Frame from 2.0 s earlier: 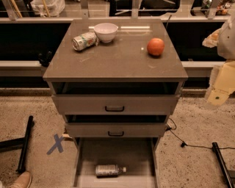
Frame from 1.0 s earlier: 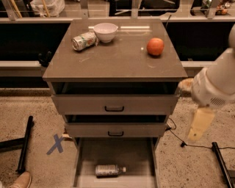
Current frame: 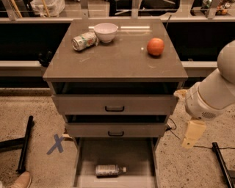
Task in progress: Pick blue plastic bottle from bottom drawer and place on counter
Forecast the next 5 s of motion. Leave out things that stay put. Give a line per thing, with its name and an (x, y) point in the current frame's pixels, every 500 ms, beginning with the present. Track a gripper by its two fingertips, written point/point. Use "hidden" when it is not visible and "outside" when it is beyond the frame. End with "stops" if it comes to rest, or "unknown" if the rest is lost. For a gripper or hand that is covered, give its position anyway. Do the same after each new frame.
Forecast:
robot gripper: (174, 93)/(184, 148) (157, 109)/(165, 159) (148, 118)/(156, 165) (143, 124)/(151, 169) (139, 130)/(148, 173) (139, 140)/(147, 180) (138, 149)/(145, 186) (137, 151)/(144, 187) (134, 152)/(141, 187) (129, 152)/(136, 187) (124, 151)/(130, 184)

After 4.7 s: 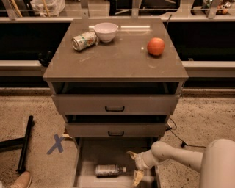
plastic water bottle: (110, 170) (110, 170) (110, 170) (110, 170) (110, 170) (110, 170) (110, 170) (109, 172) (113, 170) (121, 164) (124, 162)
robot gripper: (127, 152)/(134, 186) (123, 150)/(129, 183) (119, 150)/(124, 182) (115, 150)/(120, 181) (111, 152)/(116, 183) (108, 155)/(112, 184) (105, 158)/(108, 184) (103, 165)/(104, 180) (106, 163)/(108, 177) (113, 158)/(116, 172) (117, 155)/(120, 170)

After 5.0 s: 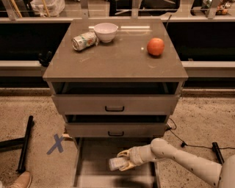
plastic water bottle: (124, 162) (122, 158) (121, 150) (122, 145) (131, 132) (143, 115) (151, 104) (153, 96) (144, 83) (134, 70) (130, 65)
robot gripper: (117, 155)/(120, 170) (115, 150)/(119, 166) (114, 142)/(119, 160) (115, 136)/(120, 155) (123, 123)/(128, 142) (135, 104)/(139, 126) (143, 93)/(146, 116) (146, 84)/(148, 109) (135, 72)/(137, 95) (124, 59)/(126, 81) (119, 54)/(121, 75)

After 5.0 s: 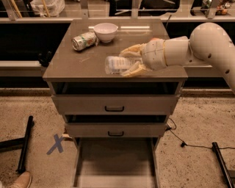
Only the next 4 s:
plastic water bottle: (130, 65) (127, 63) (126, 60) (127, 57) (128, 55) (130, 53) (129, 53) (127, 54) (126, 54)
robot gripper: (119, 54)/(121, 75) (117, 51)/(118, 71) (117, 49)/(117, 67) (118, 46)/(117, 64) (119, 43)/(118, 60) (121, 41)/(120, 58) (127, 34)/(123, 64) (134, 24)/(127, 69) (140, 15)/(132, 64)

